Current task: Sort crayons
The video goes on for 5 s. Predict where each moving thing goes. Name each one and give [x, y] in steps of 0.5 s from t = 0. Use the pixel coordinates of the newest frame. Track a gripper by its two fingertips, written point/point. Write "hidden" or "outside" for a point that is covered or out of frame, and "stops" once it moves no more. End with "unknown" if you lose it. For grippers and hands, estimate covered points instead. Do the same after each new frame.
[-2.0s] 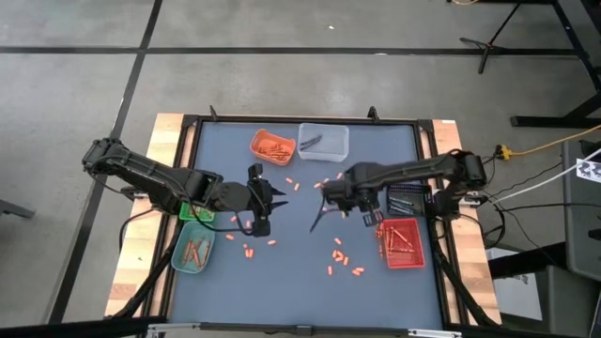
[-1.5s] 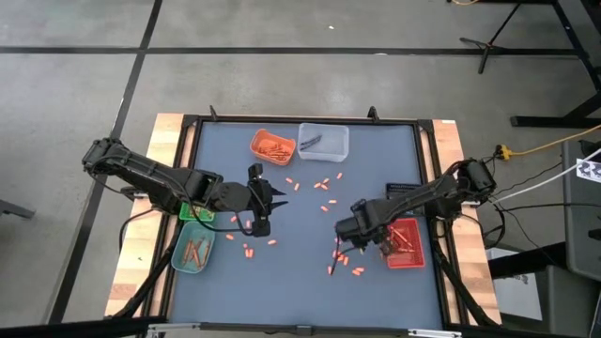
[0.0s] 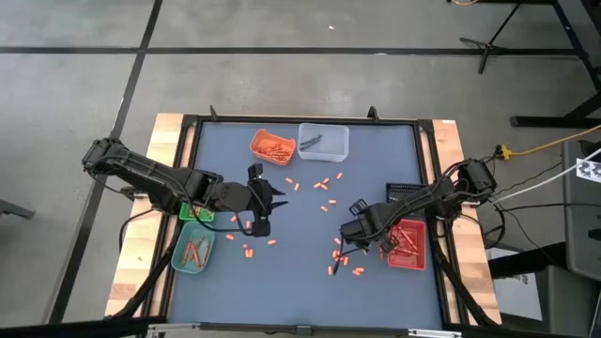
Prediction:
robot's left gripper: [287, 195]/[288, 202] [287, 195]/[288, 202] [287, 195]/[288, 202] [283, 192]/[284, 199] [270, 180]/[271, 187] [270, 177]/[271, 184] [270, 177]/[271, 184] [270, 177]/[271, 184] [277, 183]/[278, 190] [287, 191]/[288, 198] [291, 194]/[292, 200]
robot's right gripper: [372, 229]/[368, 224] [369, 227]/[368, 226] [359, 225]/[358, 224] [325, 212]/[324, 211] [291, 173]/[291, 172] [284, 152]/[284, 151] [279, 147]/[279, 143] [279, 147]/[280, 140] [298, 174]/[296, 166] [339, 224]/[335, 216] [374, 246]/[368, 241]

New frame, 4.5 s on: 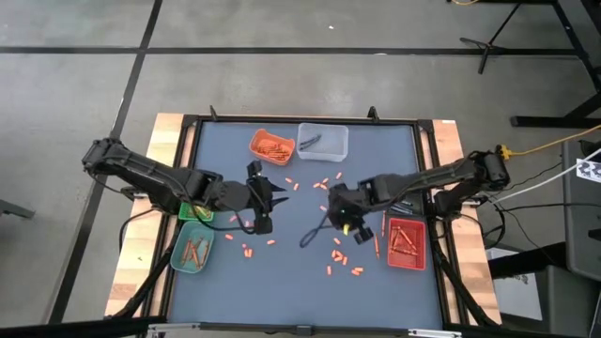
orange crayon: [377, 245] hidden hidden hidden hidden hidden hidden hidden hidden [301, 196] [297, 193]
robot's right gripper: [339, 224]/[335, 216] [374, 246]/[368, 241] [379, 243]/[372, 238] [378, 239]/[372, 235] [378, 239]/[372, 235] [375, 238]/[373, 237] [367, 234]/[366, 233] [331, 219]/[330, 218] [308, 195]/[308, 194] [300, 197]/[301, 195] [296, 193]/[296, 191]

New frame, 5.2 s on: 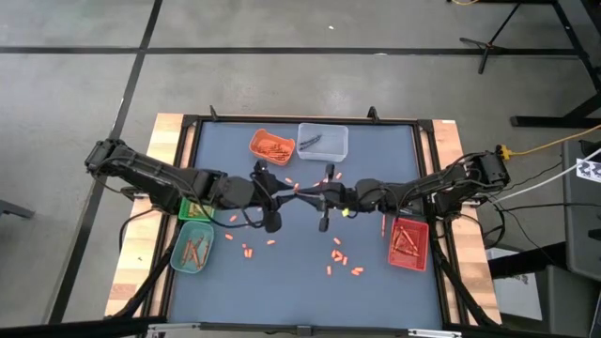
orange crayon: [296, 192] [295, 191] [294, 191] [293, 191] hidden hidden hidden hidden hidden [204, 249] [204, 249]
robot's left gripper: [296, 189]/[298, 195] [299, 184]/[301, 190] [300, 186]/[300, 187] [300, 186]/[300, 187] [262, 223]/[262, 224] [205, 251]/[205, 252] [187, 249]/[191, 251] [234, 222]/[237, 225] [250, 194]/[253, 198] [259, 182]/[260, 186] [260, 173]/[260, 173]
robot's right gripper: [295, 193]/[296, 191] [295, 193]/[296, 191] [295, 193]/[296, 191] [295, 200]/[296, 192] [316, 219]/[316, 211] [320, 220]/[319, 211] [320, 220]/[319, 211] [327, 226]/[325, 218] [347, 228]/[345, 220] [370, 226]/[367, 218] [383, 231]/[377, 225]

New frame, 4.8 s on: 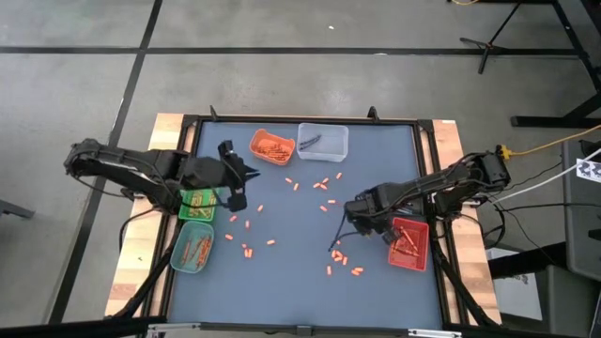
robot's left gripper: [260, 172]/[260, 174] [255, 176]/[255, 176] [254, 182]/[254, 182] [253, 181]/[253, 181] [253, 181]/[253, 181] [253, 182]/[253, 182] [253, 182]/[253, 182] [253, 182]/[253, 182] [246, 183]/[246, 183] [237, 181]/[237, 181] [237, 182]/[237, 182]

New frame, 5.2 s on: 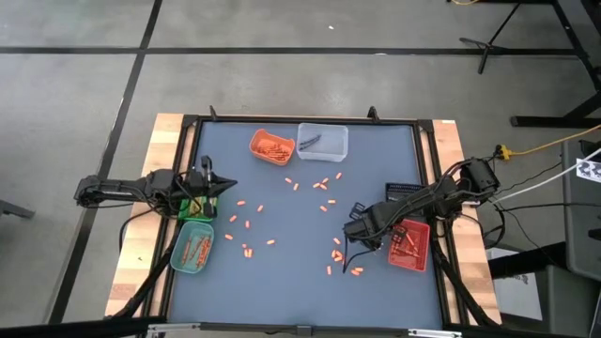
robot's right gripper: [375, 223]/[374, 222] [358, 223]/[357, 222] [343, 227]/[342, 225] [377, 240]/[376, 239] [408, 244]/[407, 243] [415, 242]/[412, 236] [416, 237]/[415, 237] [396, 229]/[396, 229] [385, 190]/[385, 190] [386, 192]/[386, 192] [388, 194]/[388, 194]

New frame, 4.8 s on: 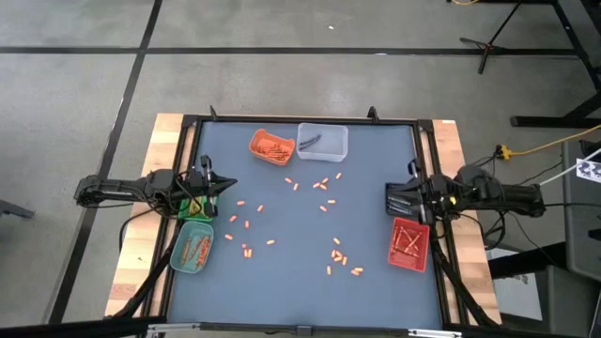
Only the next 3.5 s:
robot's right gripper: [389, 193]/[389, 193] [382, 197]/[382, 197] [377, 195]/[377, 194] stops

